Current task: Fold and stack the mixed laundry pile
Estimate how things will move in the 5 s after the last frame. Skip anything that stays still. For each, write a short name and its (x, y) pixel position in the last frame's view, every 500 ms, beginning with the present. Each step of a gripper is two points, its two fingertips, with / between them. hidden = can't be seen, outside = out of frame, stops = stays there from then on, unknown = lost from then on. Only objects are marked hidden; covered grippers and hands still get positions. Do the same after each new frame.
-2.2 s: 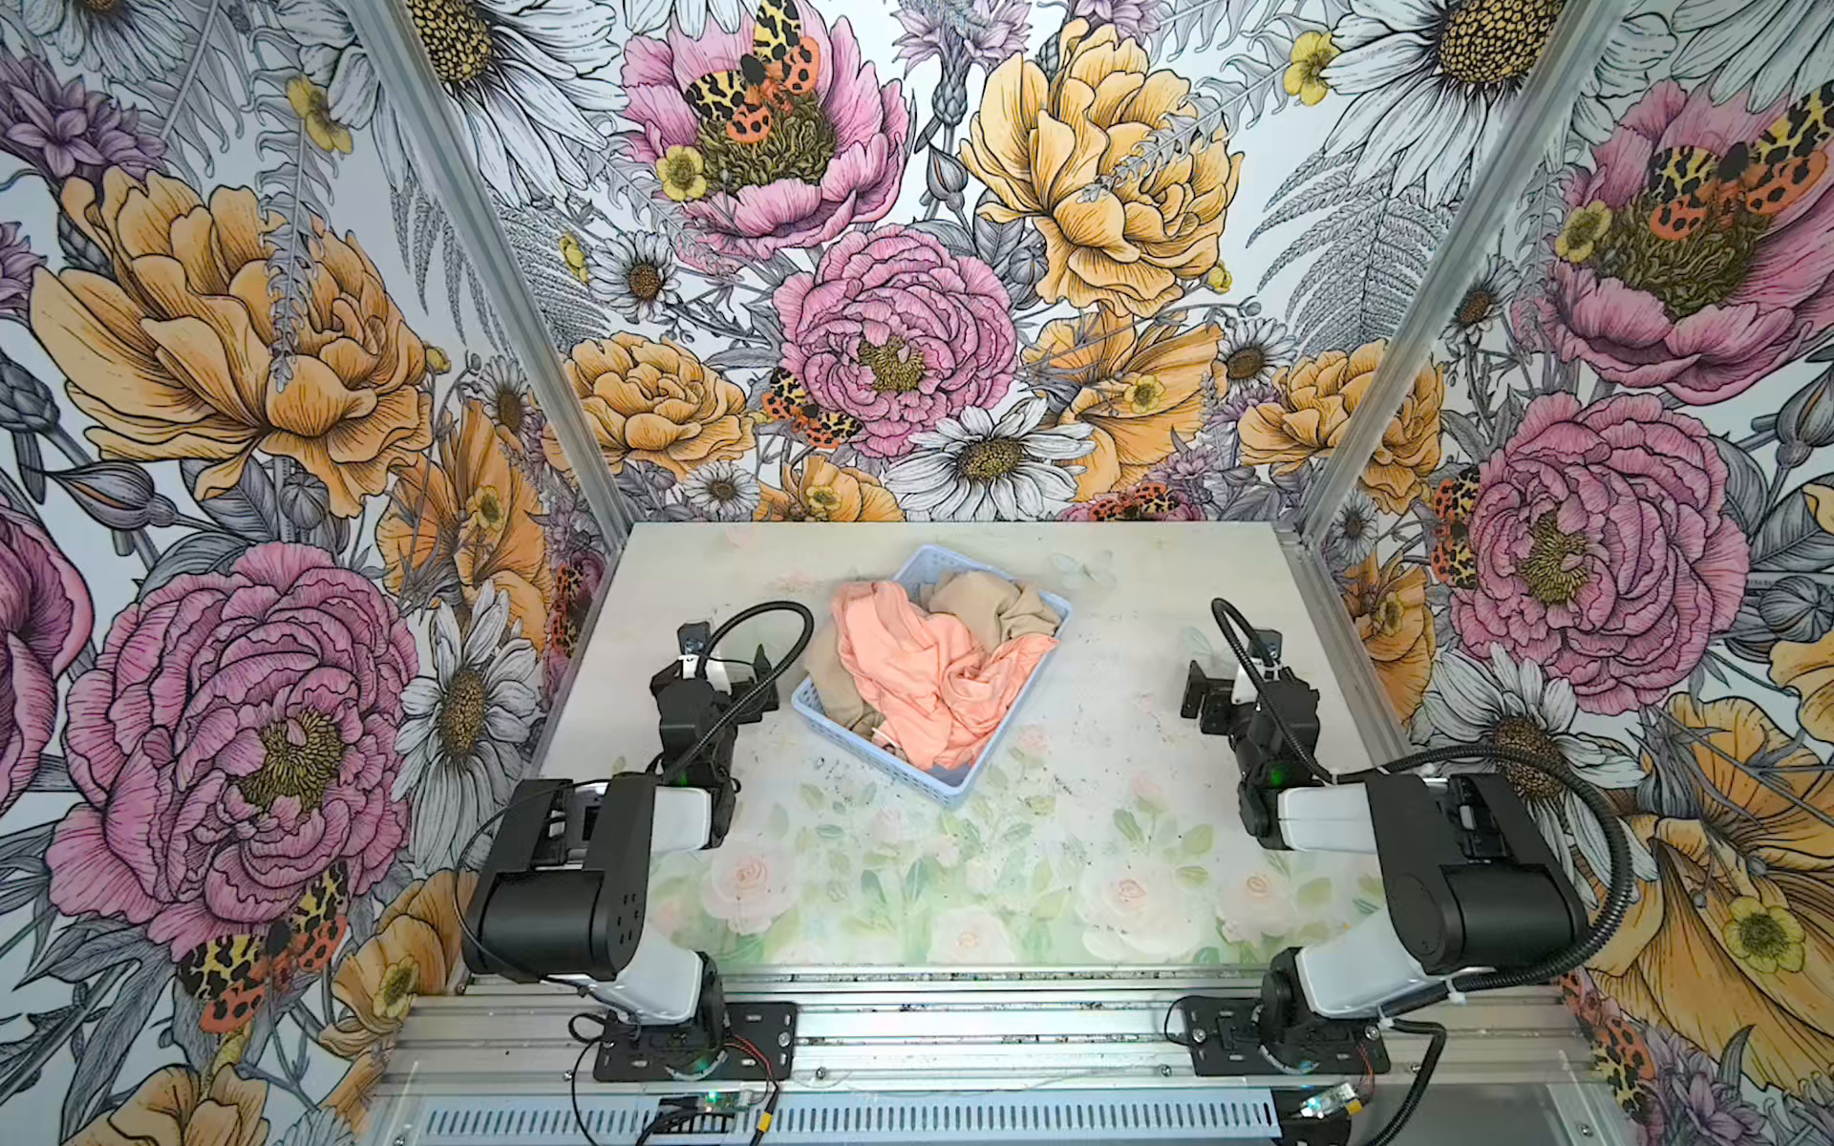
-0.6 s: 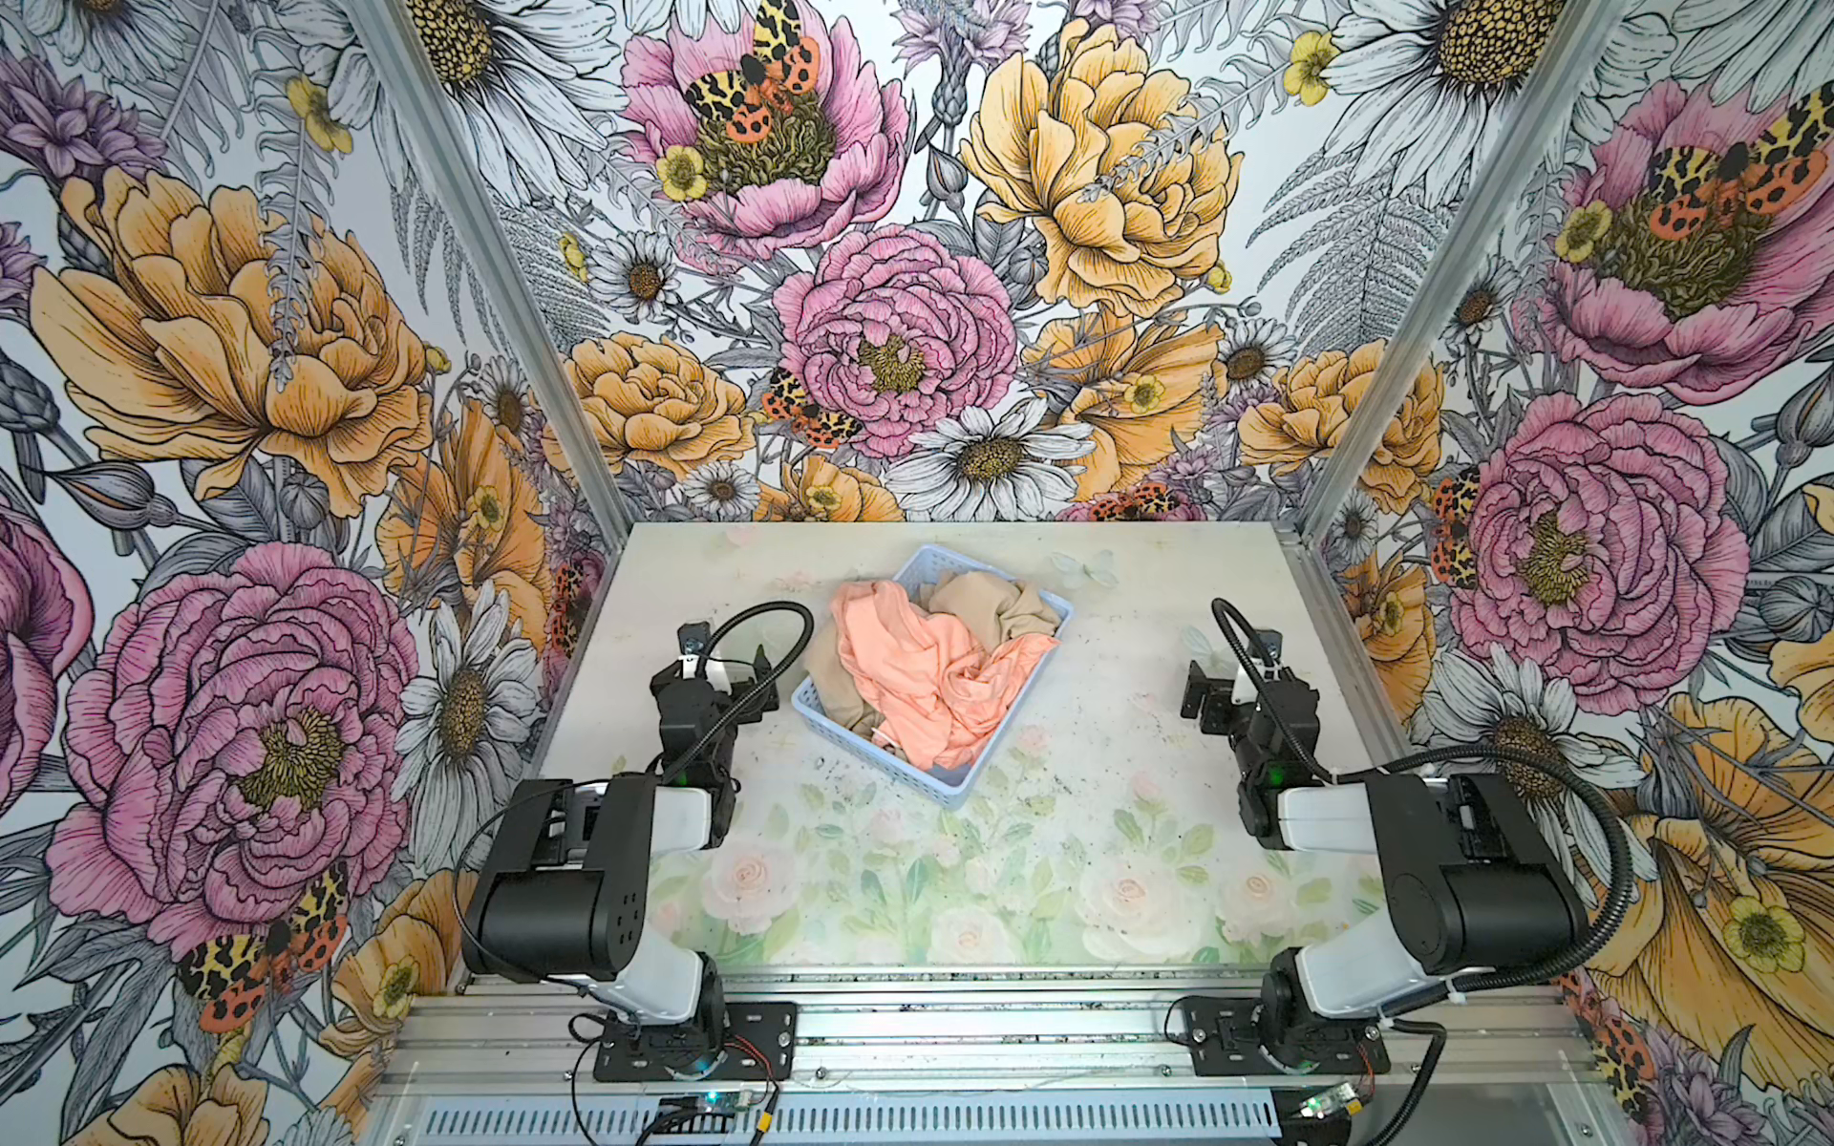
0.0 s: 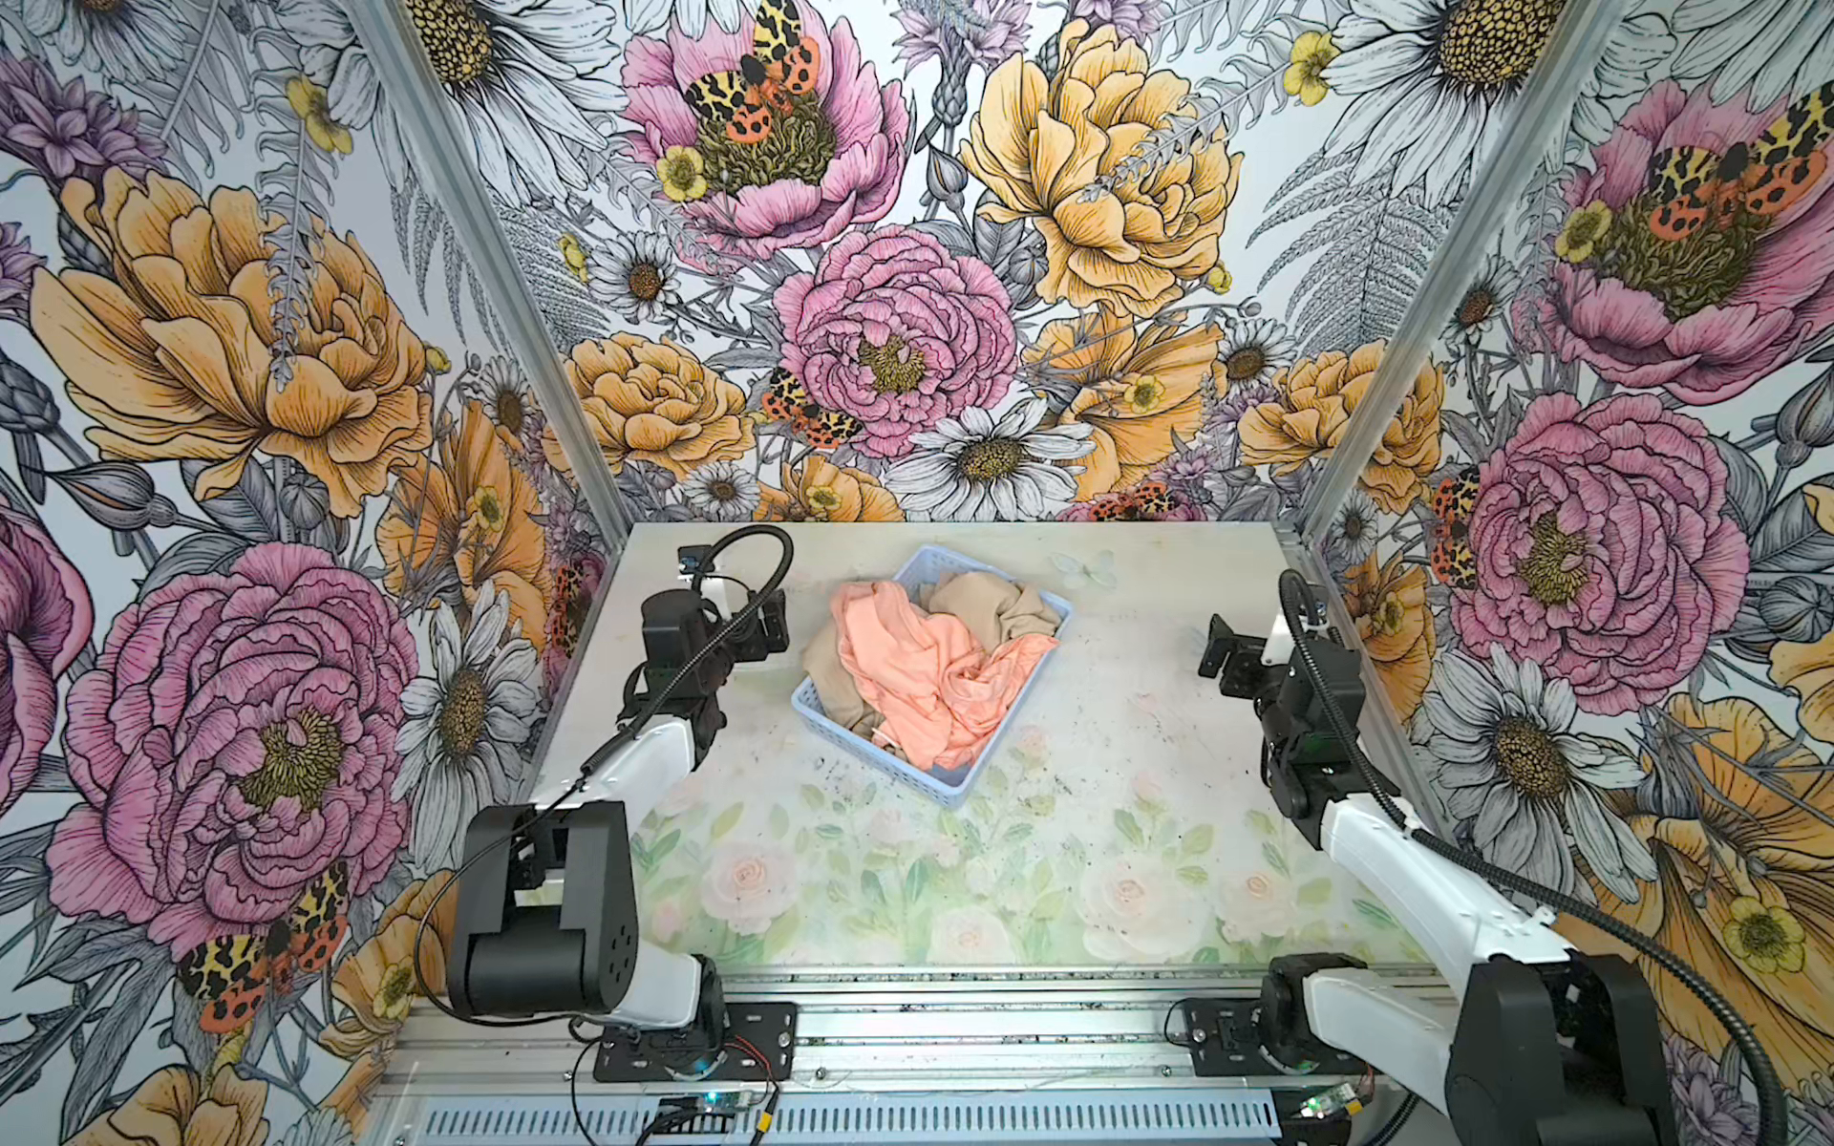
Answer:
light blue laundry basket: (934, 668) (934, 668) (1010, 666) (1089, 665) (1089, 665) (1098, 662) (1155, 646) (1236, 625) (1268, 617) stops
peach printed T-shirt: (934, 673) (934, 673) (1006, 677) (1080, 679) (1072, 679) (1082, 677) (1139, 659) (1220, 633) (1250, 625) stops
beige drawstring garment: (934, 647) (934, 647) (1003, 656) (1072, 665) (1066, 662) (1074, 660) (1128, 640) (1210, 616) (1243, 609) stops
left gripper: (737, 596)/(785, 596) (843, 627)/(874, 642) (924, 657)/(958, 676) (1003, 693)/(1040, 713) (899, 682)/(937, 692) (861, 701)/(896, 714) (863, 706)/(897, 722) (871, 702)/(903, 720) (879, 690)/(911, 709) (900, 686)/(930, 707) (915, 686)/(943, 704)
right gripper: (1212, 616)/(1258, 627) (1146, 699)/(1152, 665) (1082, 675)/(1086, 641) (1046, 613)/(1052, 579) (969, 612)/(974, 580) (972, 617)/(974, 590) (1037, 600)/(1037, 582) (1123, 572)/(1123, 555) (1154, 563)/(1155, 543) (1186, 554)/(1190, 526) (1224, 583)/(1228, 564)

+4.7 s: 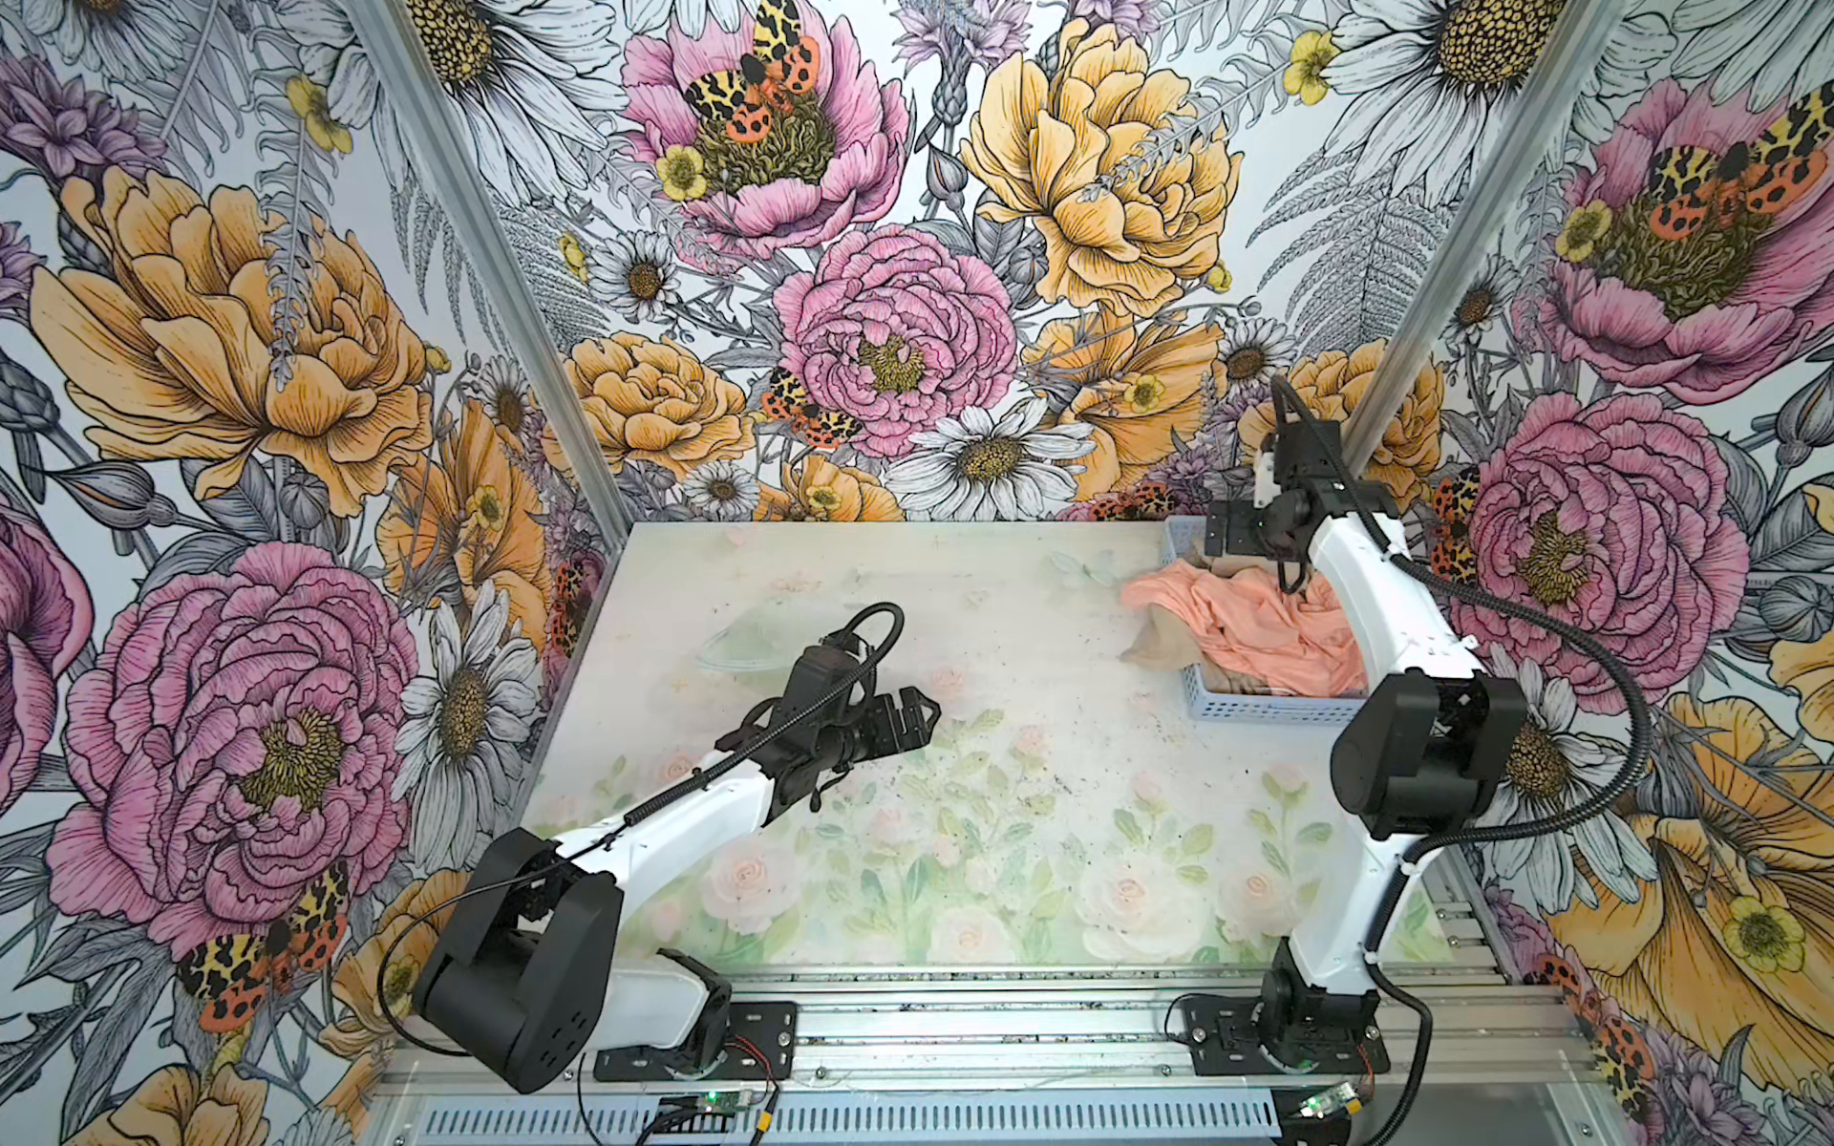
peach printed T-shirt: (1258, 627) (1261, 630) (1280, 578) (1183, 526) (990, 562) (928, 656) (936, 708) (940, 720) (940, 722) (937, 720) (933, 689)
left gripper: (911, 688)/(940, 708) (917, 685)/(946, 702) (886, 675)/(922, 685) (834, 669)/(873, 673) (751, 679)/(792, 673) (731, 686)/(771, 680) (871, 761)/(892, 774) (947, 750)/(962, 775) (968, 737)/(982, 764) (956, 741)/(962, 747) (904, 594)/(912, 598)
right gripper: (1206, 547)/(1212, 516) (1235, 607)/(1238, 596) (1292, 483)/(1295, 474) (1217, 332)/(1220, 324) (1025, 315)/(1028, 306) (1038, 456)/(1041, 447) (1075, 584)/(1077, 575) (1098, 617)/(1101, 609) (1115, 625)/(1118, 616) (1115, 626)/(1118, 617) (1119, 643)/(1122, 633)

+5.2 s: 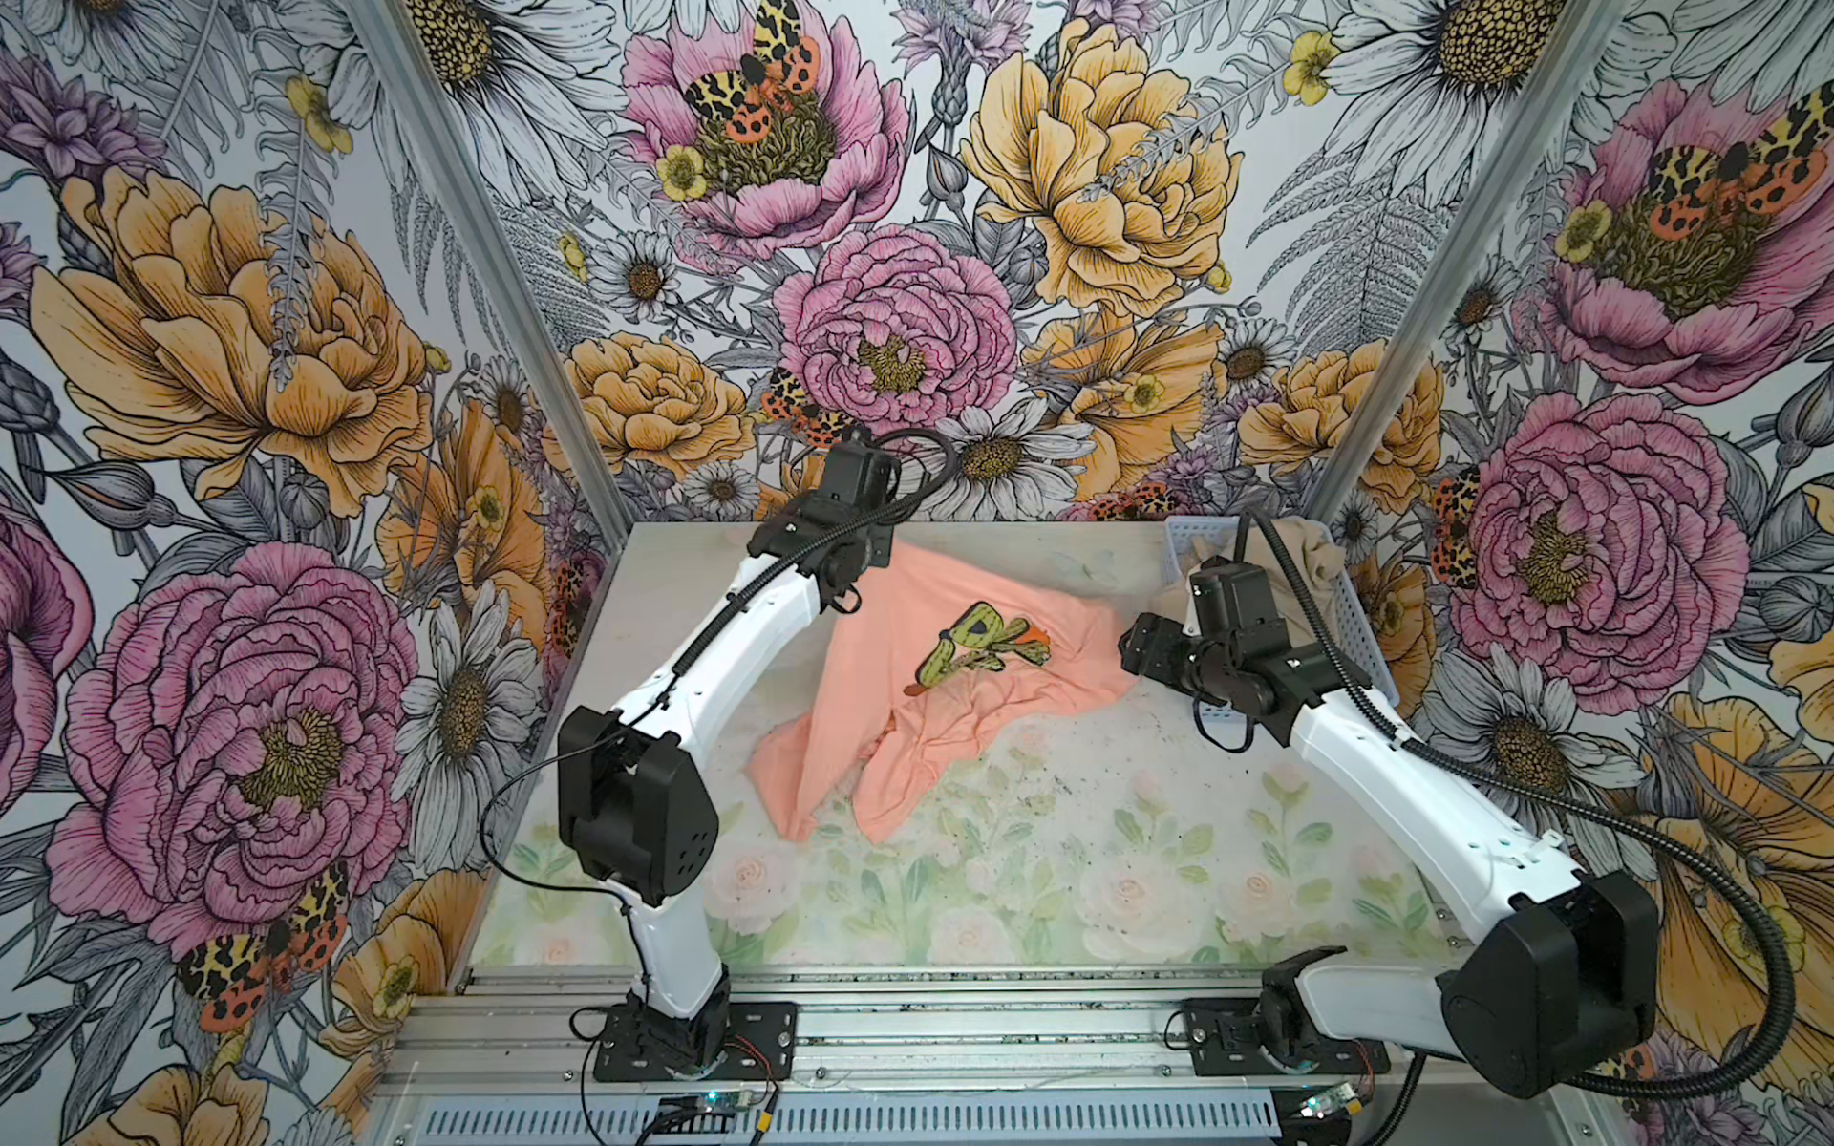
peach printed T-shirt: (931, 676) (923, 676) (917, 676) (917, 676) (924, 698) (934, 719) (931, 703) (923, 705) stops
left gripper: (883, 536)/(891, 539) (848, 550)/(871, 556) (788, 722)/(828, 725) (780, 745)/(803, 748) (752, 688)/(761, 690) (712, 610)/(721, 613) (707, 609)/(722, 611) (761, 648)/(790, 651) (911, 790)/(932, 812) (940, 830)/(953, 844) (919, 820)/(927, 828)
right gripper: (1120, 650)/(1123, 639) (1097, 676)/(1103, 656) (1035, 728)/(1040, 699) (1037, 710)/(1040, 697) (1079, 696)/(1082, 688) (1106, 664)/(1109, 656) (1078, 627)/(1080, 618) (1057, 649)/(1060, 641) (1094, 680)/(1097, 672) (1104, 688)/(1107, 679) (1104, 699)/(1109, 687)

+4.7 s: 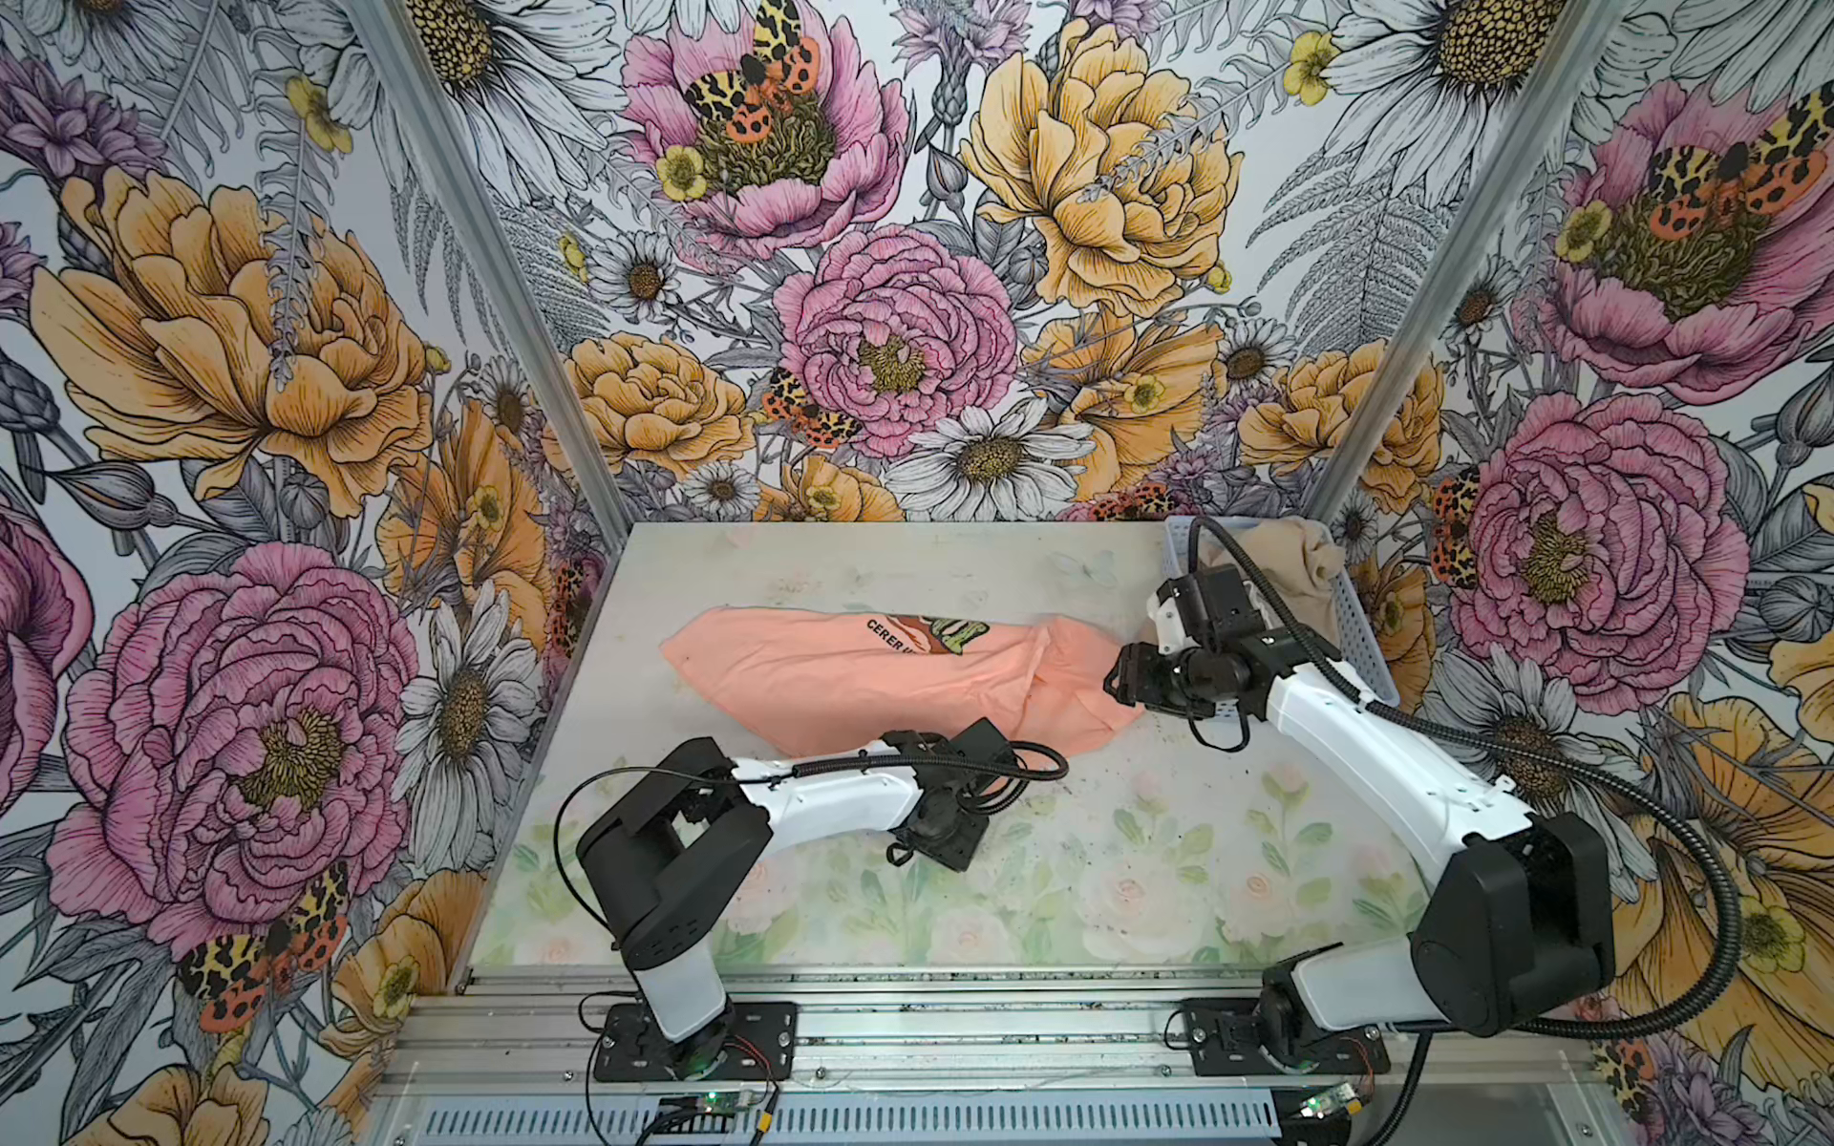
peach printed T-shirt: (917, 696) (917, 695) (917, 694) (917, 696) (917, 696) (927, 700) (966, 660) (964, 599) (929, 583) (920, 480) (923, 411)
left gripper: (949, 839)/(957, 848) (892, 803)/(901, 810) (846, 776)/(854, 782) (830, 778)/(838, 783) (828, 781)/(837, 787) (784, 729)/(793, 733) (699, 576)/(708, 579) (586, 431)/(594, 434) (613, 357)/(622, 360) (593, 327)/(602, 330) (546, 396)/(555, 399)
right gripper: (1106, 688)/(1109, 679) (1103, 709)/(1109, 694) (1100, 728)/(1110, 707) (1104, 730)/(1113, 712) (1109, 720)/(1115, 711) (1138, 668)/(1141, 659) (1232, 512)/(1235, 503) (1385, 329)/(1390, 320) (1279, 275)/(1283, 266) (1252, 229)/(1257, 220) (1284, 247)/(1290, 239)

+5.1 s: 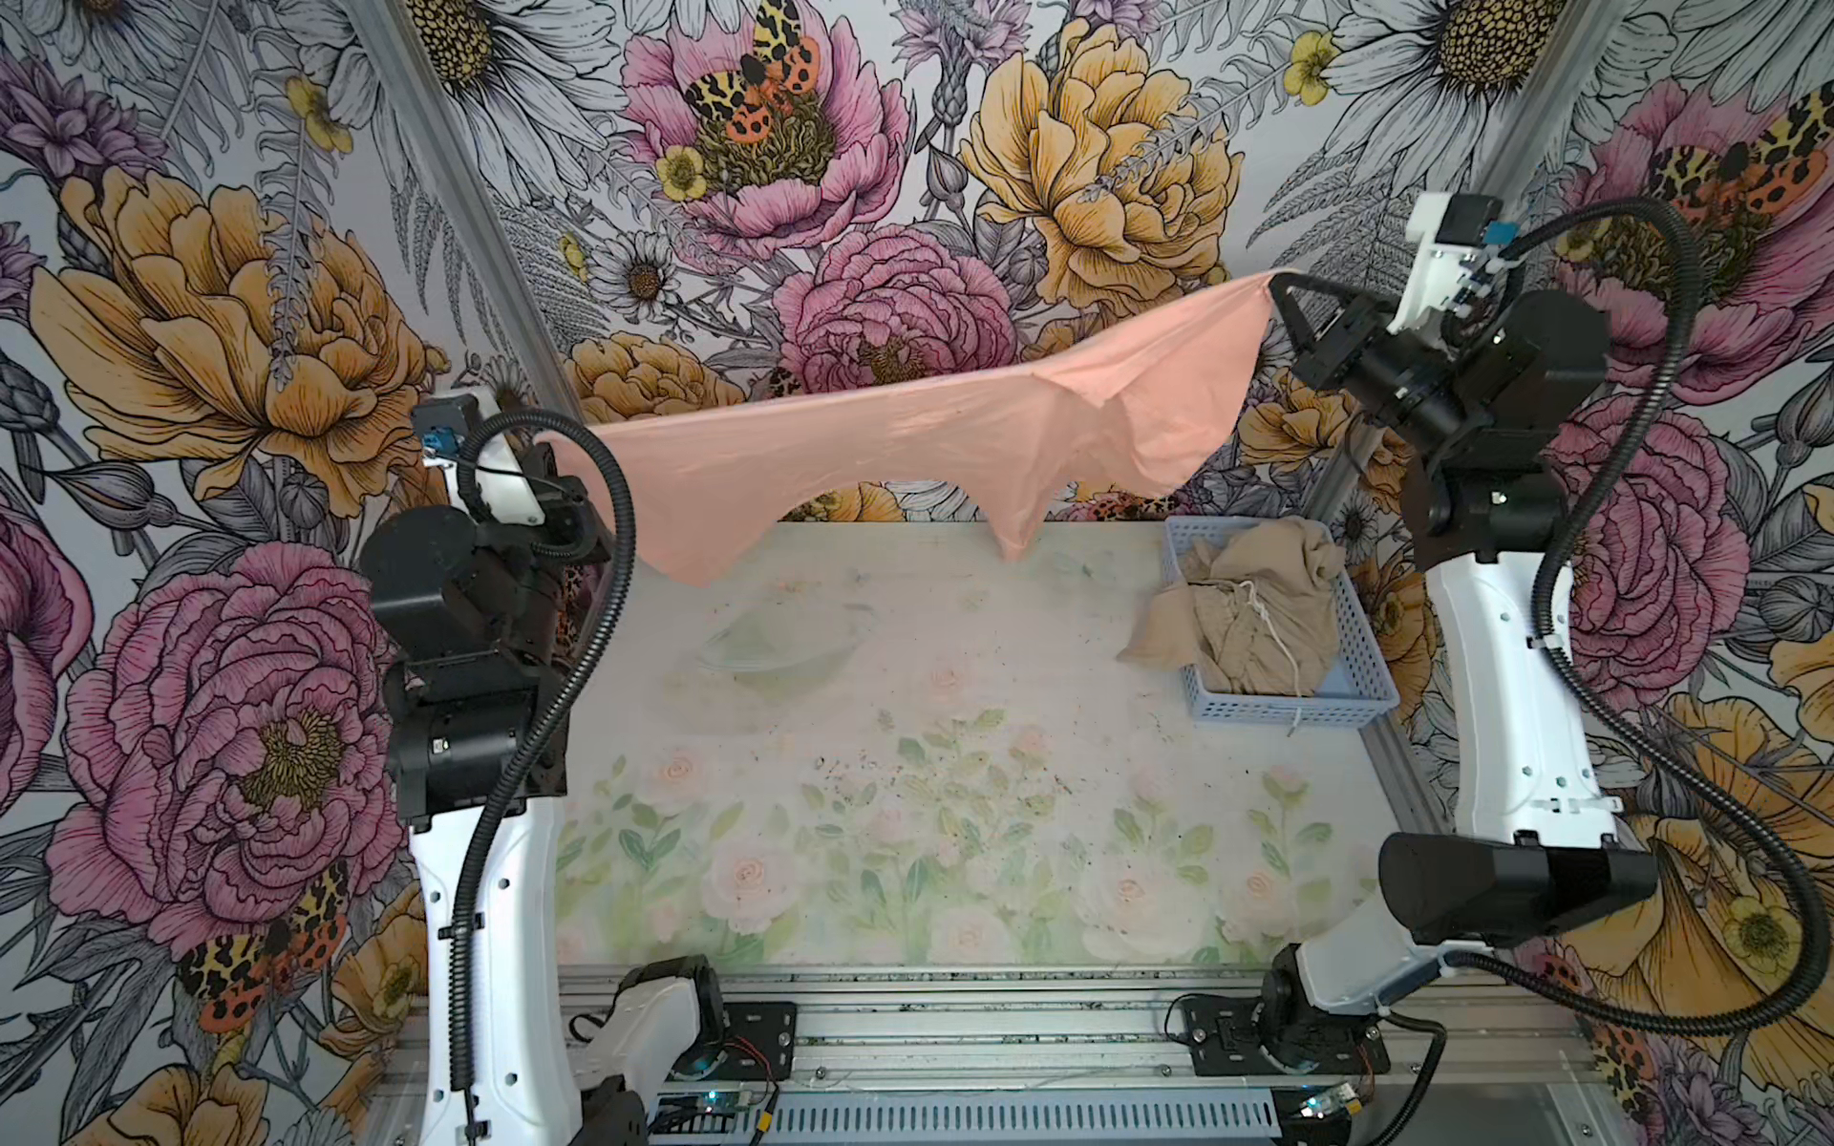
peach printed T-shirt: (923, 435) (923, 634) (906, 702) (900, 728) stops
left gripper: (553, 438)/(562, 441) (626, 664)/(634, 667) (642, 779)/(651, 782) (649, 846)/(658, 849) (669, 862)/(678, 865) (688, 856)/(696, 859) (690, 846)/(698, 848) (691, 834)/(699, 837) (691, 823)/(699, 826) stops
right gripper: (1269, 284)/(1275, 275) (1183, 582)/(1187, 573) (1166, 713)/(1169, 705) (1186, 777)/(1189, 769) (1178, 749)/(1180, 740) (1131, 717)/(1134, 709) (1110, 692)/(1113, 683) (1097, 673)/(1100, 664) (1095, 665)/(1098, 657) (1090, 660)/(1092, 651) (1082, 660)/(1087, 642)

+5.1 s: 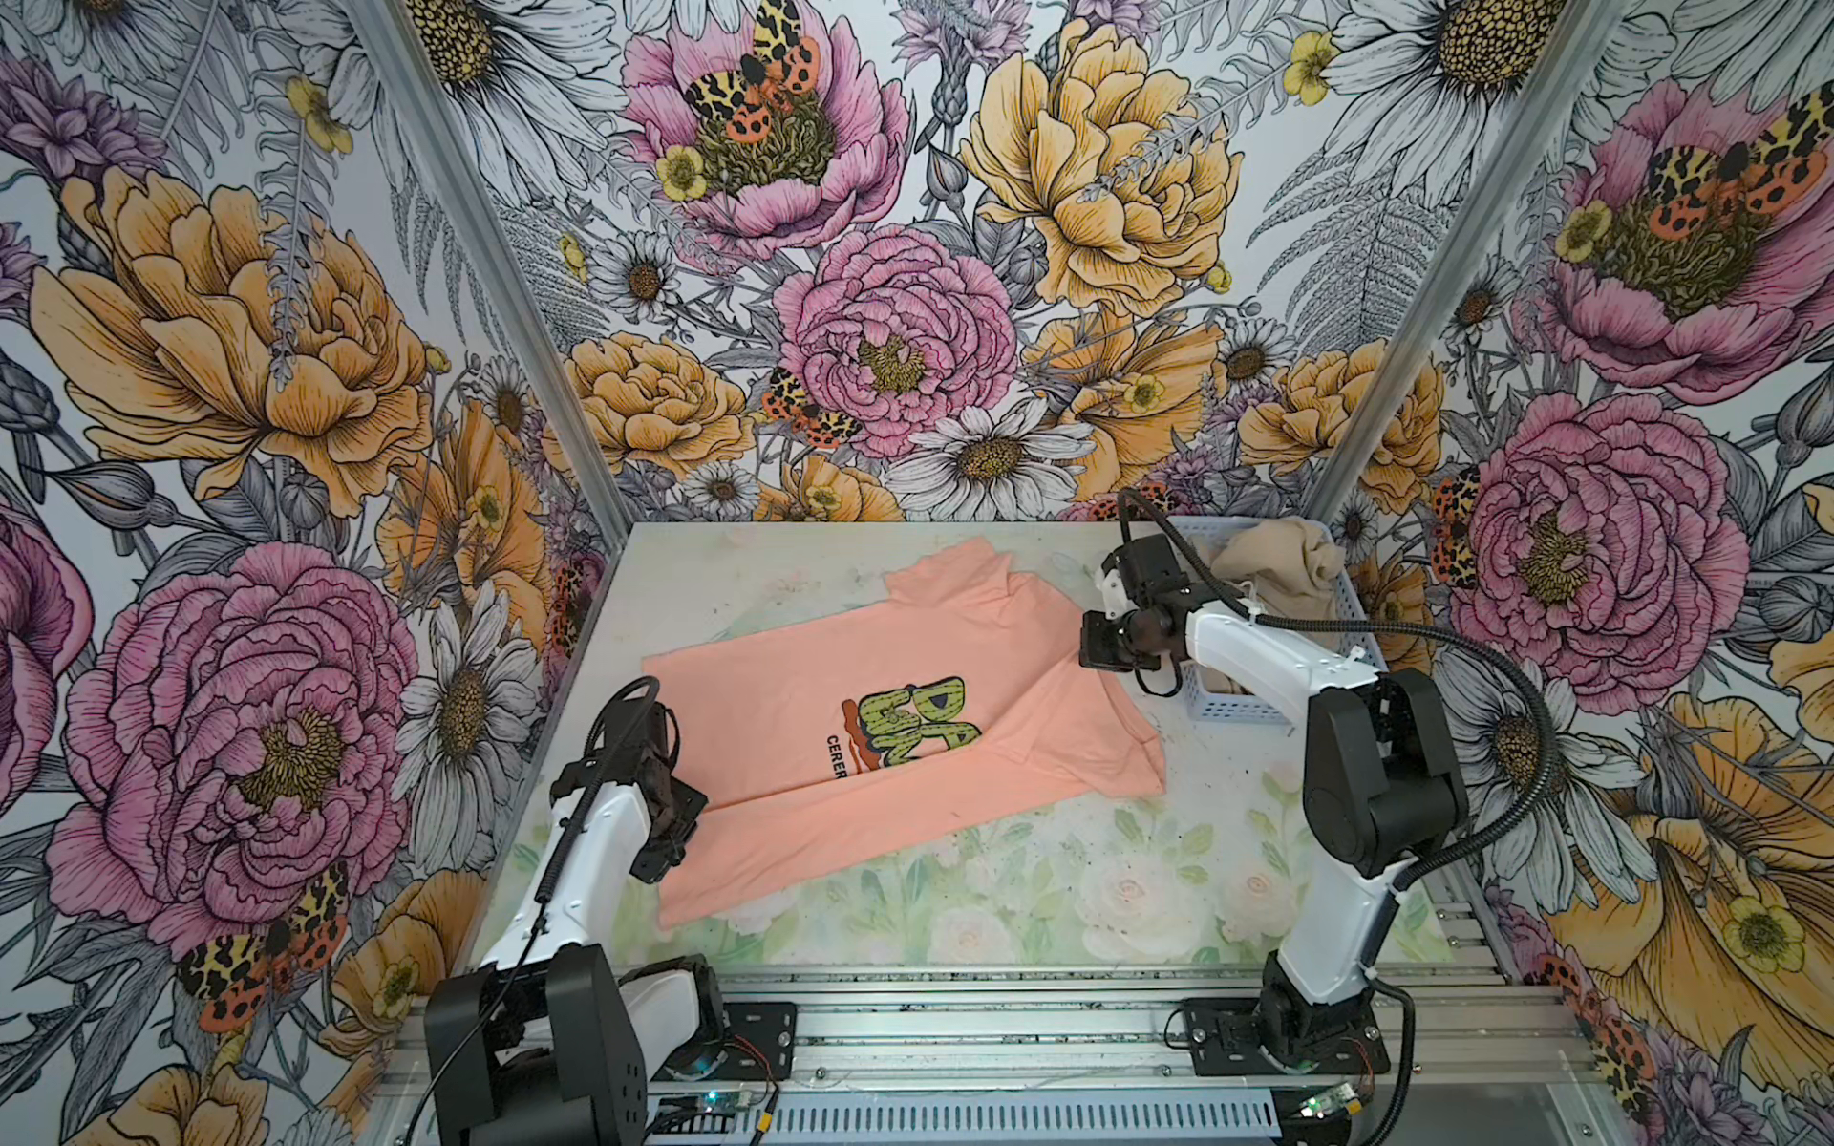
left gripper: (685, 808)/(699, 819) (702, 794)/(728, 811) (739, 859)/(768, 880) (727, 882)/(756, 900) (719, 893)/(747, 910) (716, 897)/(736, 909) (719, 900)/(728, 905) (719, 897)/(728, 902) (716, 897)/(731, 905) (717, 866)/(746, 883) (725, 834)/(759, 854)
right gripper: (1080, 662)/(1086, 639) (1092, 688)/(1100, 659) (1141, 776)/(1146, 745) (1155, 766)/(1161, 735) (1149, 771)/(1158, 741) (1144, 780)/(1152, 756) (1155, 779)/(1158, 768) (1166, 753)/(1169, 742) (1166, 753)/(1169, 736) (1059, 729)/(1074, 703) (1006, 745)/(1026, 713)

